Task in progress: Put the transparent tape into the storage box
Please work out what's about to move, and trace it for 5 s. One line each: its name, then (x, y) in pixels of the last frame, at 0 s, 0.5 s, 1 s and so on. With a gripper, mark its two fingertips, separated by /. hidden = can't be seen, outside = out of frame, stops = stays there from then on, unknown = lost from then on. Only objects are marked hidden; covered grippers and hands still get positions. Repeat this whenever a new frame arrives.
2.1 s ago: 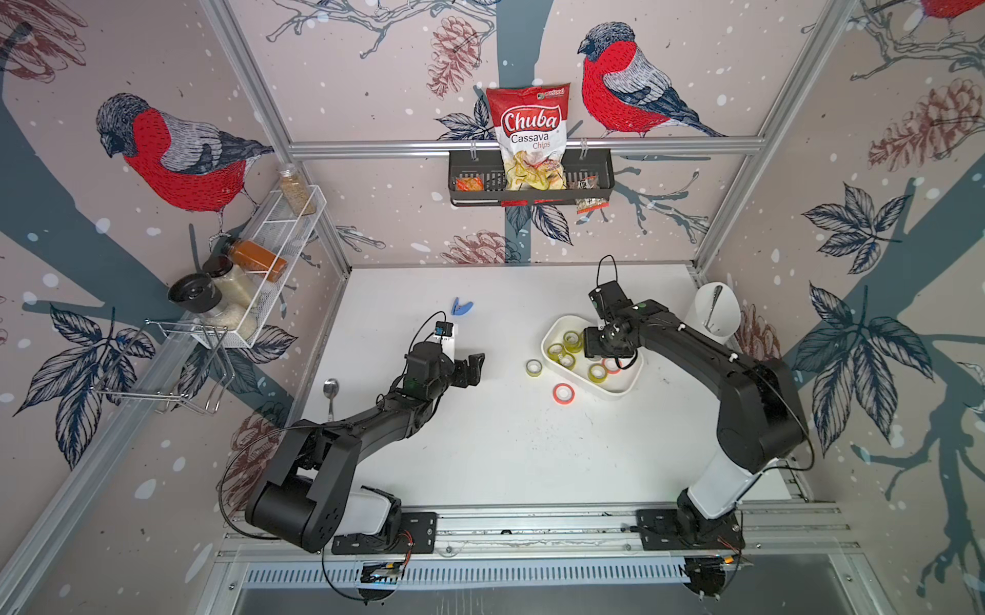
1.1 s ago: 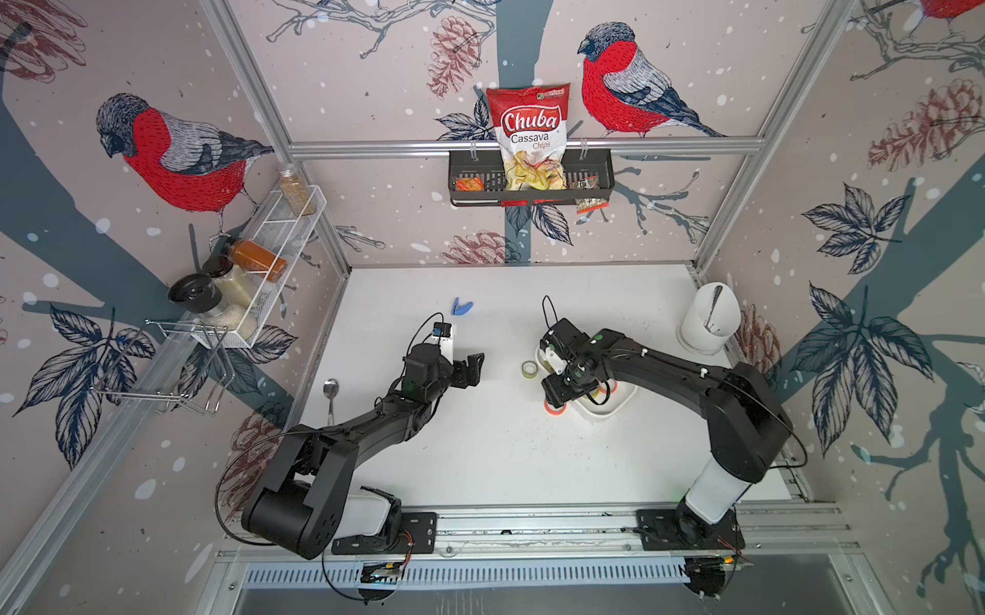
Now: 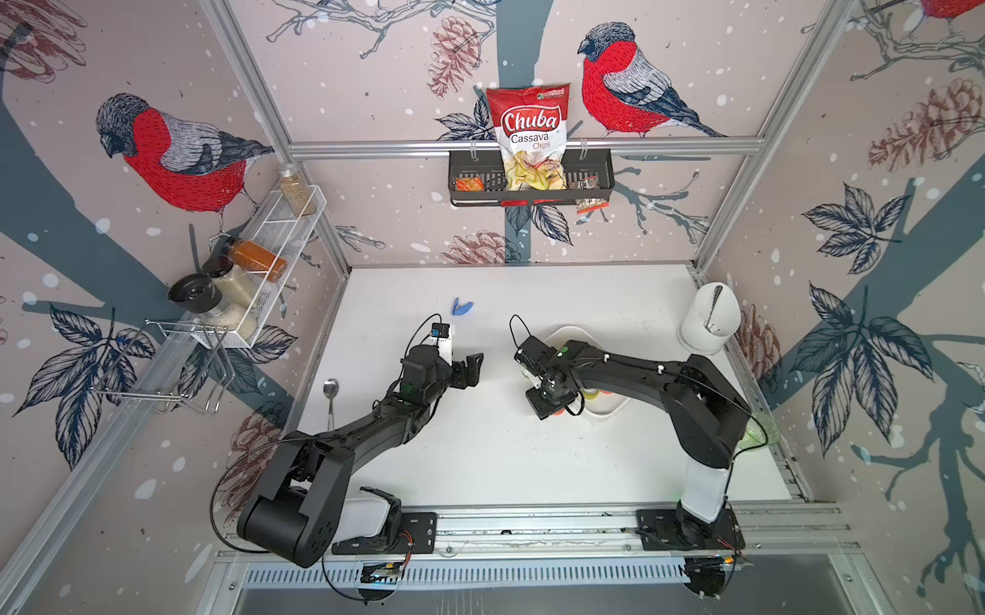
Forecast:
red tape roll: (556, 406) (556, 406) (554, 406) (559, 403) (590, 389) (609, 381) stops
robot's right gripper: (537, 413)/(552, 404) (542, 409)/(555, 402) (541, 412)/(550, 408) (536, 407)/(542, 404) (555, 383)/(561, 381) (599, 374)/(605, 374) (605, 380)/(611, 381) (600, 371)/(612, 372) (563, 352)/(582, 348) (521, 351)/(537, 344) (562, 352)/(576, 352)

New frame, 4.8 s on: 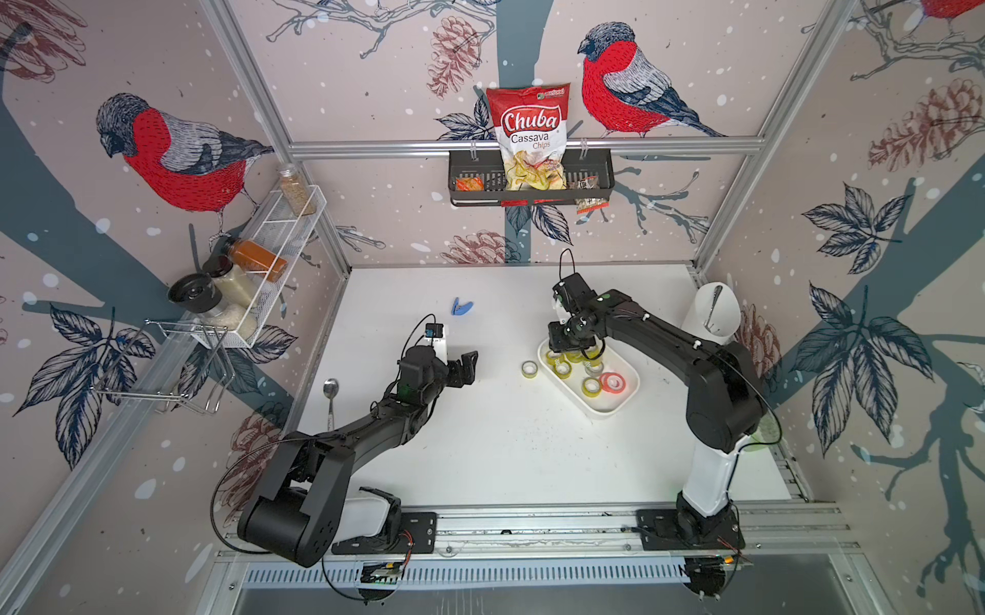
robot's left gripper: (447, 352)/(476, 354) (447, 355)/(476, 357) (464, 344)/(492, 350) (478, 342)/(506, 350) (465, 348)/(493, 353) (462, 346)/(490, 350) stops
robot's right gripper: (549, 347)/(563, 345) (568, 349)/(582, 351) (565, 346)/(582, 349) (560, 347)/(572, 349) (556, 358)/(567, 363) (558, 357)/(566, 366) (559, 354)/(566, 363) (556, 353)/(563, 361) stops

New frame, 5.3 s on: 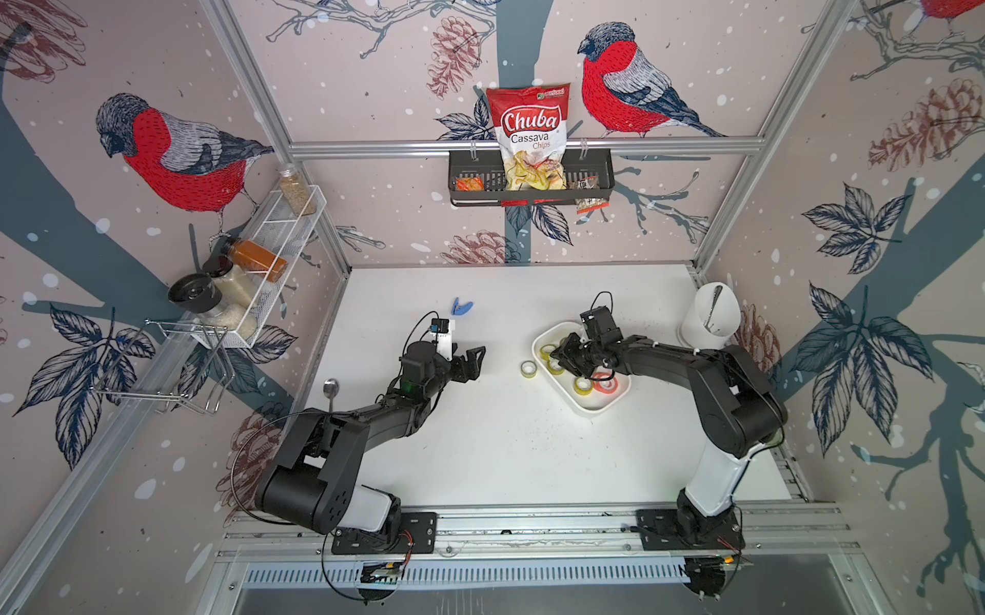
robot's right gripper: (551, 355)/(559, 363) (550, 351)/(558, 359) (550, 337)/(558, 342) (554, 339)/(562, 338) (550, 341)/(557, 334) (548, 354)/(553, 345) (549, 355)/(554, 345) (545, 364)/(549, 352) (546, 352)/(549, 345) (555, 339)/(558, 334) (584, 334)/(589, 332)

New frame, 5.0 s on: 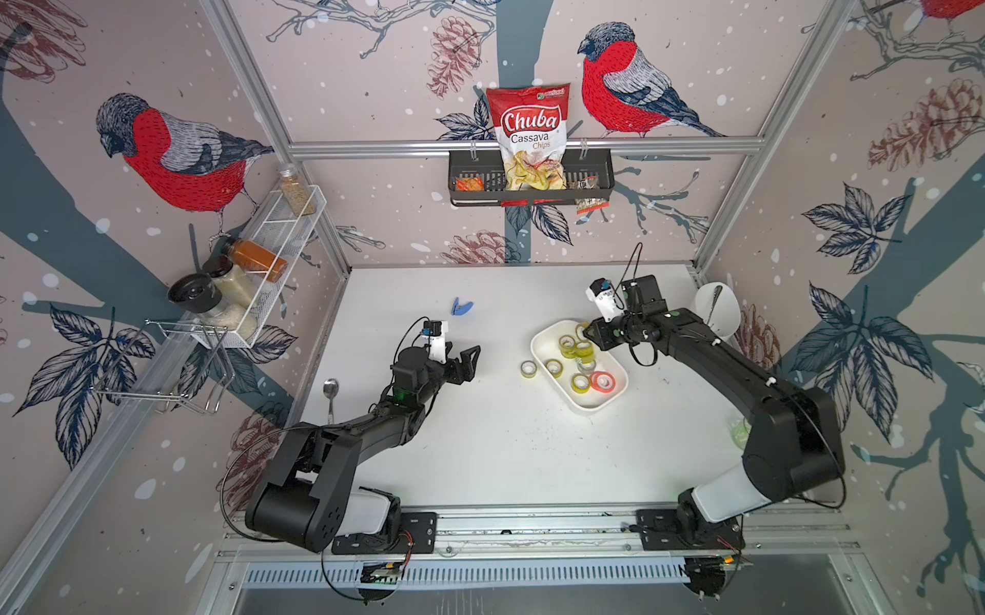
robot's right gripper: (584, 334)/(589, 331) (583, 356)/(589, 356) (580, 375)/(586, 376) (579, 381)/(584, 381) (582, 375)/(590, 377) (589, 362)/(599, 363) (523, 357)/(536, 349) (509, 359)/(520, 353) (518, 374)/(527, 370) (521, 373)/(528, 370) (517, 368)/(521, 366)

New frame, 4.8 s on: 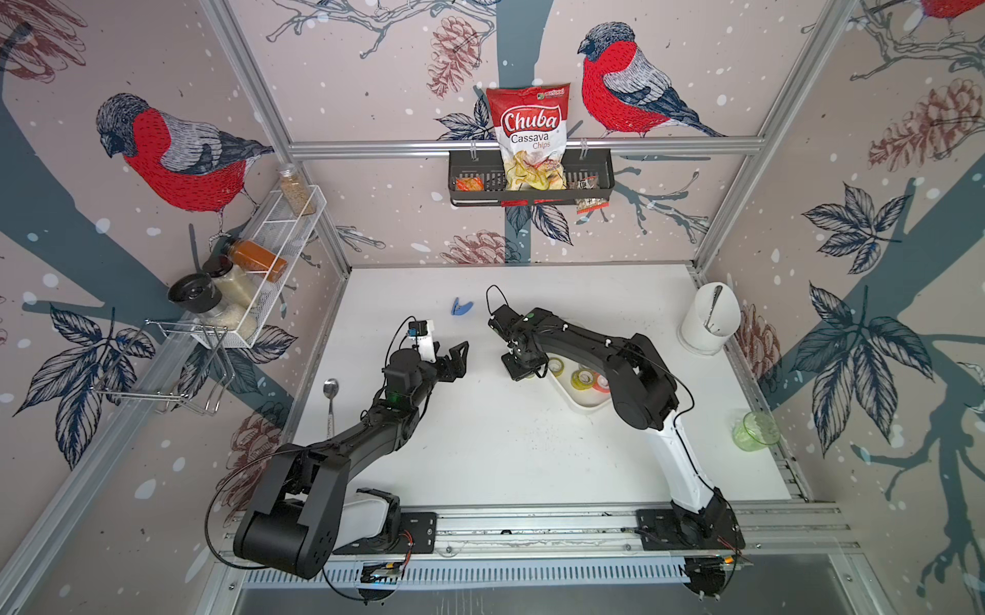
robot's left gripper: (439, 344)/(467, 344) (439, 344)/(467, 344) (442, 346)/(470, 347) (444, 346)/(471, 347) (444, 345)/(471, 347) (443, 344)/(471, 346) (443, 344)/(470, 346) (436, 340)/(467, 342) (391, 334)/(429, 328) (358, 355)/(397, 344) (362, 353)/(398, 345)
robot's right gripper: (520, 374)/(523, 372) (527, 354)/(531, 353) (559, 345)/(562, 344) (548, 342)/(552, 341) (544, 342)/(548, 341) (541, 343)/(548, 342) (545, 344)/(552, 343) (560, 328)/(582, 327) (603, 323)/(637, 329) (636, 339)/(670, 350) (653, 352)/(692, 359)

